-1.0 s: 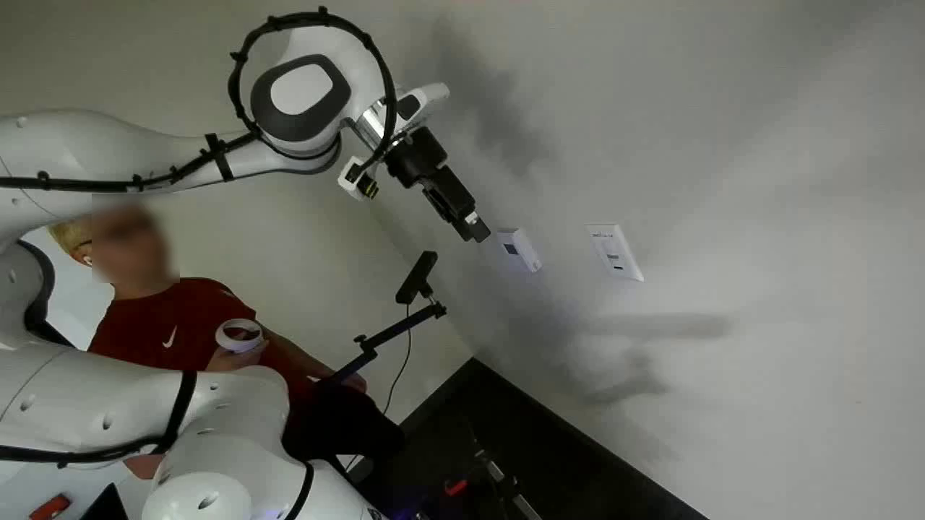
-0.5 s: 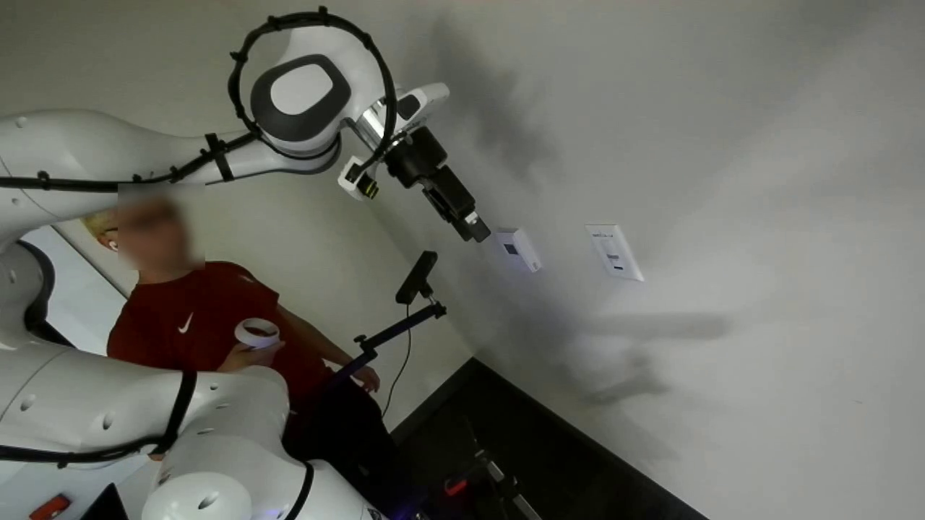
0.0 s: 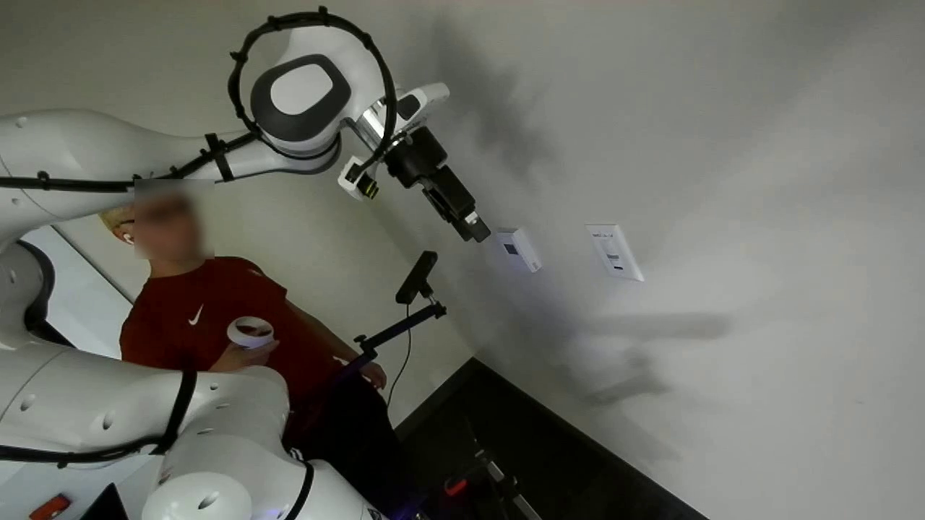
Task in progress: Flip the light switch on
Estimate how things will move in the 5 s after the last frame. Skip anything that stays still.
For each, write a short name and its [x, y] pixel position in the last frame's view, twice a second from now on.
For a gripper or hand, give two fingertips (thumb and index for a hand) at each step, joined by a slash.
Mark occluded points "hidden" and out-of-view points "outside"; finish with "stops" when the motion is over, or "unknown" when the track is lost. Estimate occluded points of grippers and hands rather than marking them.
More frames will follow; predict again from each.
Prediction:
human hand on the left: [247, 332]/[277, 341] [253, 334]/[282, 340] [277, 348]/[302, 353] [293, 334]/[316, 334] [296, 329]/[318, 328] [294, 323]/[311, 322] [295, 323]/[309, 321] [301, 334]/[315, 332] [303, 337]/[318, 336] stops
gripper: [487, 237]/[473, 237] [491, 235]/[479, 235] [508, 232]/[505, 231] [527, 250]/[527, 250] [540, 252]/[540, 252] [573, 270]/[573, 270] [573, 270]/[573, 270] [577, 270]/[577, 270] [586, 276]/[586, 276] [597, 268]/[597, 268] [598, 270]/[598, 270]

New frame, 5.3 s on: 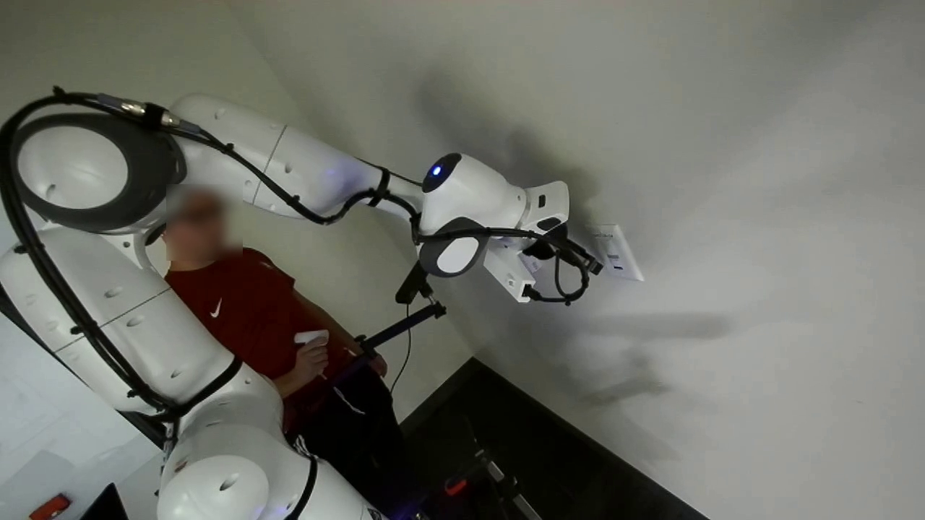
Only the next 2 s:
human hand on the left: [309, 344]/[325, 339] [313, 345]/[329, 340] [303, 337]/[319, 334] [283, 328]/[301, 327] [263, 320]/[283, 320]
gripper: [600, 270]/[599, 270] [612, 270]/[612, 270] [619, 274]/[618, 274] [605, 263]/[605, 263] [613, 290]/[613, 290]

